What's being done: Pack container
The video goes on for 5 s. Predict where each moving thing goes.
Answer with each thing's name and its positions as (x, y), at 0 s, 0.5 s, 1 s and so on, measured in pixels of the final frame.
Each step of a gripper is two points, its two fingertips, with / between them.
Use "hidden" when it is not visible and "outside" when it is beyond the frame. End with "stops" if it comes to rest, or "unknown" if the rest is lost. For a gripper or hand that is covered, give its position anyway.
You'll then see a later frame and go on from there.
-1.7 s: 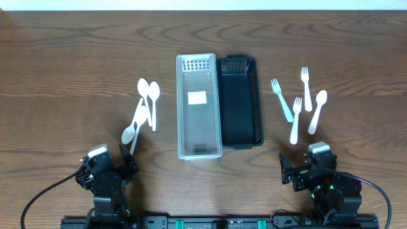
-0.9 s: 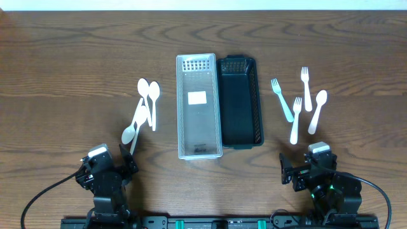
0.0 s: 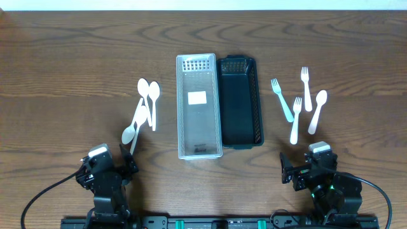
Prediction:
white plastic spoon with wide handle: (318, 112) (318, 112) (318, 112) (318, 112) (318, 112) (319, 113) (321, 106) (296, 98) (234, 104) stops
robot's left gripper: (89, 160)/(121, 147) (109, 151)/(142, 146) (99, 119)/(136, 114) (101, 116)/(136, 111) stops
robot's right gripper: (281, 153)/(312, 146) (282, 140)/(312, 135) (291, 89)/(325, 89) (307, 101)/(332, 109) (318, 108)/(334, 115) (315, 108)/(334, 116) (324, 113)/(325, 113) (279, 77)/(281, 77) (228, 98)/(241, 95) (303, 64)/(323, 68) (303, 81)/(321, 83)

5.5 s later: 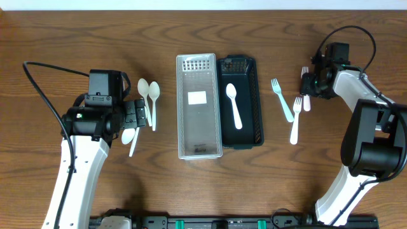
white plastic fork: (306, 88) (308, 90) (309, 62) (234, 88) (231, 95) (228, 101) (225, 108) stops
white plastic fork: (296, 120) (296, 120) (296, 120) (296, 120) (296, 120) (296, 120) (296, 120) (298, 118) (281, 100) (249, 102) (239, 118)
robot's right gripper: (301, 88)/(314, 89) (307, 92)/(309, 93) (305, 64)/(307, 64) (234, 93)/(236, 93) (255, 79)/(279, 78) (295, 100)/(316, 104) (294, 115)/(308, 118) (299, 119)/(300, 119) (280, 78)/(281, 78) (238, 98)/(239, 98) (247, 80)/(269, 78)

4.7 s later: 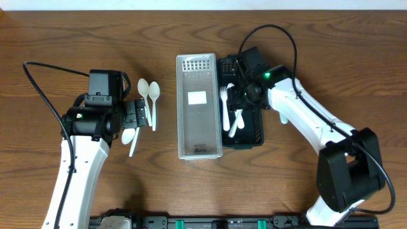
light teal plastic fork: (280, 101) (280, 101) (281, 101) (281, 99) (272, 92) (244, 90) (238, 106) stops
robot's left gripper: (102, 116)/(137, 112) (102, 116)/(137, 112) (102, 116)/(137, 112) (102, 116)/(137, 112) (102, 116)/(137, 112) (102, 116)/(137, 112) (107, 124)/(141, 119) (118, 131)/(148, 129) (131, 127)/(150, 128) (135, 124)/(148, 125) (136, 124)/(148, 126)
robot's right gripper: (229, 103)/(248, 102) (271, 75)/(289, 74) (273, 97)/(288, 95) (281, 101)/(282, 101) (269, 77)/(270, 77) (237, 96)/(243, 95) (275, 65)/(296, 69) (332, 74)/(352, 84) stops

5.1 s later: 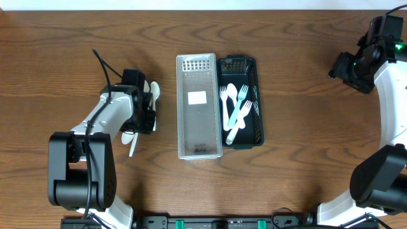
white plastic spoon: (137, 130) (137, 130) (139, 132) (144, 131) (160, 106) (175, 109) (190, 113) stops
white plastic spoon: (133, 122) (133, 122) (133, 122) (132, 122) (133, 122) (133, 122) (133, 122) (133, 122) (135, 117) (141, 103) (147, 90)
robot's left gripper: (136, 129)/(147, 130) (136, 128)/(148, 129) (139, 130)/(147, 131) (140, 137)/(141, 137) (177, 95)/(178, 95) (186, 106)/(199, 105) (126, 96)/(152, 95) (118, 113)/(138, 116) (124, 121)/(139, 124) (132, 125)/(132, 125) (150, 88)/(150, 88)

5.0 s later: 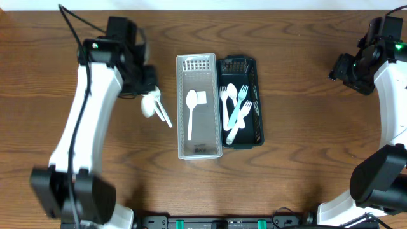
white plastic spoon: (147, 90) (197, 96) (205, 112) stops
white plastic spoon: (160, 104) (160, 104) (160, 104) (160, 104) (160, 104) (160, 105) (162, 99) (175, 88) (197, 104) (198, 111) (199, 114)
robot's left gripper: (150, 88)/(150, 88) (196, 98)/(197, 98) (144, 84)/(165, 75) (139, 93)/(151, 86) (153, 102)/(164, 97) (156, 107)/(166, 103) (159, 109)/(160, 109) (181, 75)/(182, 75) (182, 96)/(197, 96) (128, 81)/(144, 76) (135, 99)/(148, 94)

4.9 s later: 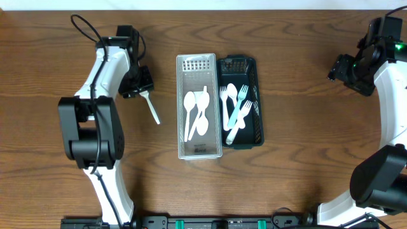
white plastic spoon: (148, 101) (148, 102) (151, 105) (168, 109) (185, 113) (191, 114) stops
robot's left gripper: (134, 96)/(147, 92) (143, 102)/(149, 100) (151, 102)/(151, 102) (187, 87)/(188, 87) (179, 96)/(201, 99) (102, 110)/(148, 111) (27, 174)/(80, 164) (16, 188)/(67, 179) (16, 188)/(67, 179) outside/(44, 156) (46, 147)/(79, 122)
robot's right gripper: (332, 76)/(354, 86) (332, 76)/(354, 86) (332, 78)/(353, 87) (332, 77)/(354, 87) (332, 76)/(353, 84) (337, 52)/(370, 54) (349, 88)/(403, 86) (347, 97)/(399, 97) (338, 116)/(386, 118) (331, 132)/(377, 135) (330, 134)/(376, 137)

